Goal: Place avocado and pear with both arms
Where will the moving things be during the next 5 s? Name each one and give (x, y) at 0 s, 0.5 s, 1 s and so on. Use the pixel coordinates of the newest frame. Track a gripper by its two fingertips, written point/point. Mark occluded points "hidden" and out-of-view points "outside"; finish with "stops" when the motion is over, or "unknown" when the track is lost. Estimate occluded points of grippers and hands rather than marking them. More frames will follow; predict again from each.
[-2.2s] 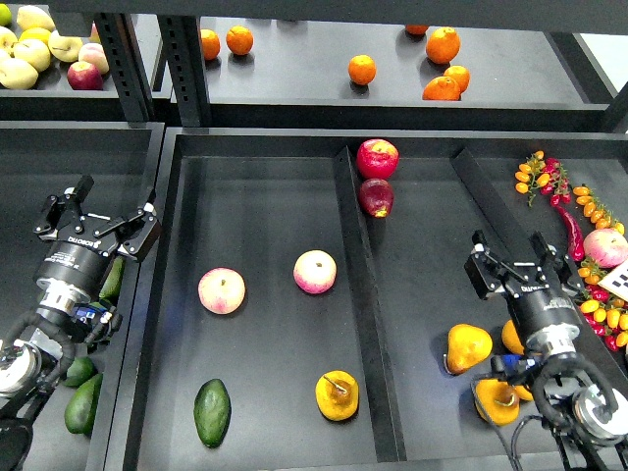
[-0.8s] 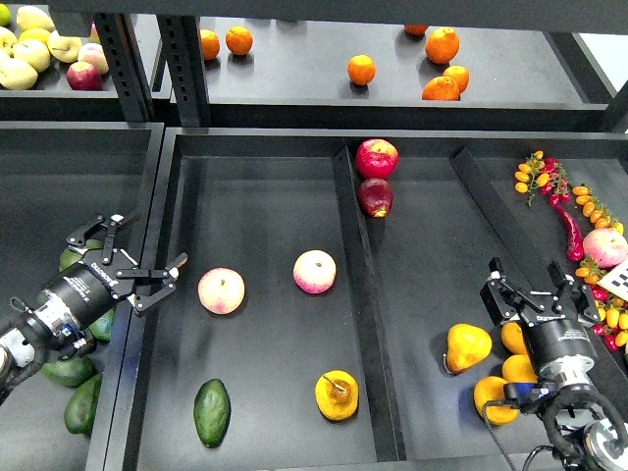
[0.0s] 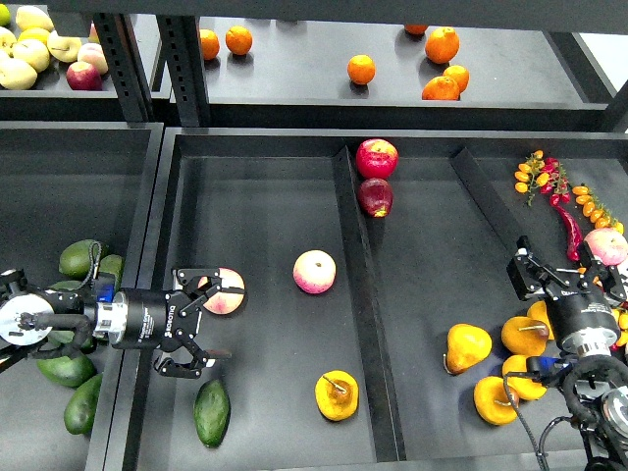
robot's left gripper: (237, 297)/(226, 354) (283, 358)/(260, 414) (318, 372)/(298, 429) (309, 373)/(293, 430) (297, 365)/(283, 420) (263, 347)/(237, 396) (243, 339)/(201, 375) (217, 351)/(167, 374) (199, 391)/(146, 408) (215, 394)/(163, 411) (217, 398)/(169, 415)
robot's right gripper: (572, 255)/(519, 249) (580, 250)/(526, 242) (581, 239)/(527, 232) (585, 238)/(530, 231) (583, 241)/(529, 234) (582, 240)/(528, 233) (583, 241)/(529, 234) (580, 244)/(526, 237) stops

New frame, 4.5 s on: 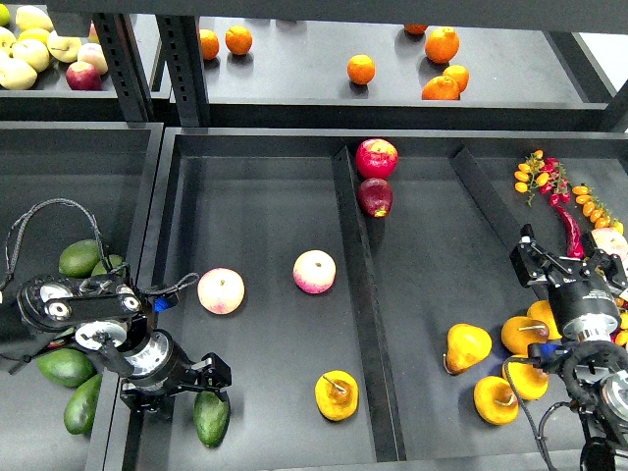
dark green avocado: (212, 413) (212, 413) (213, 413) (216, 413) (203, 353) (164, 269) (88, 261) (64, 292) (66, 301) (82, 310) (77, 306)
robot's left gripper: (215, 394)/(164, 411) (217, 398)/(169, 415) (223, 403)/(183, 418) (219, 406)/(193, 416) (214, 393)/(203, 399) (189, 274)/(178, 281) (78, 258)/(67, 267) (55, 287)/(43, 298) (75, 301)/(54, 319) (89, 295)/(53, 326) (94, 262)/(52, 299)
robot's right gripper: (577, 244)/(524, 236) (577, 244)/(524, 237) (578, 244)/(525, 236) (577, 244)/(524, 236) (577, 244)/(524, 236) (571, 245)/(519, 237) (567, 245)/(515, 238) (569, 244)/(515, 237) (566, 245)/(513, 238) stops

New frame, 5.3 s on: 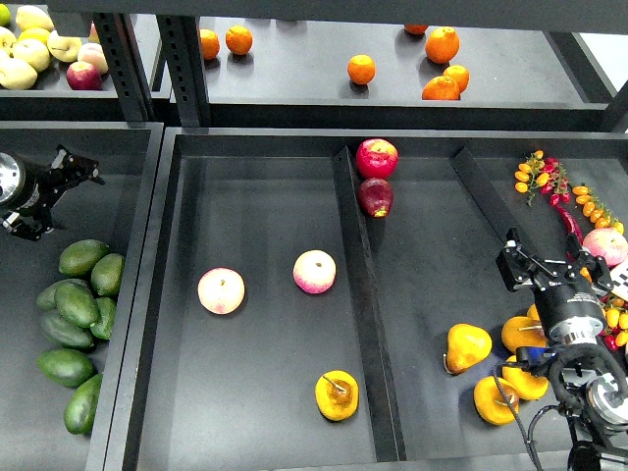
robot's left gripper: (90, 200)/(53, 240) (133, 128)/(138, 184) (144, 115)/(181, 163) (157, 169)/(205, 203) (146, 217)/(196, 246) (142, 244)/(192, 271) (142, 250)/(191, 278) stops
robot's right gripper: (562, 246)/(509, 240) (554, 248)/(501, 244) (551, 248)/(498, 247) (536, 240)/(483, 245) (519, 230)/(466, 240) (419, 196)/(378, 234) (388, 251)/(366, 302) (388, 307)/(381, 362) (372, 352)/(372, 408) (359, 360)/(359, 413) (352, 371)/(350, 418)

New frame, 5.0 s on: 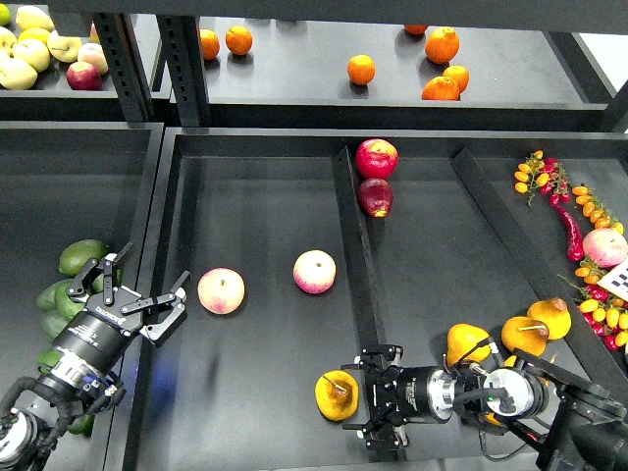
yellow pear: (337, 395) (337, 395) (336, 396) (335, 396) (369, 302) (426, 336) (436, 372) (439, 380) stops
robot's right gripper: (352, 371)/(350, 418) (345, 380)/(343, 411) (343, 396)/(342, 411) (340, 368)/(338, 380) (393, 291)/(389, 303) (436, 336)/(433, 348) (446, 367)/(442, 384) (457, 356)/(447, 403) (458, 281)/(441, 329) (418, 195)/(379, 225) (425, 207)/(382, 228)

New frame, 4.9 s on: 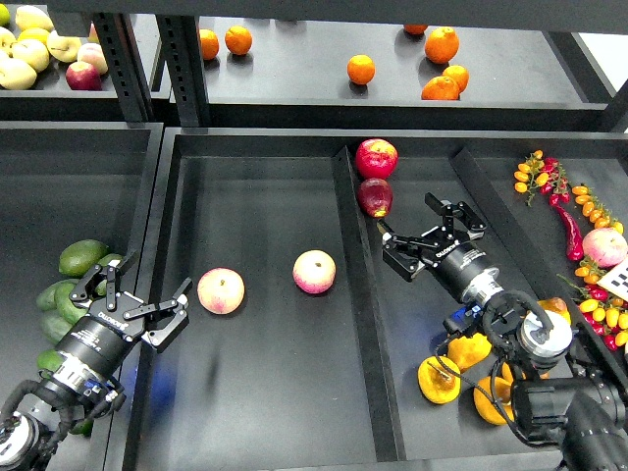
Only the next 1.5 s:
robot's left gripper: (147, 256)/(195, 284) (148, 253)/(197, 281) (154, 249)/(202, 278) (165, 193)/(217, 228)
robot's right gripper: (424, 204)/(381, 225) (424, 247)/(379, 270) (421, 271)/(371, 293) (431, 244)/(379, 265)

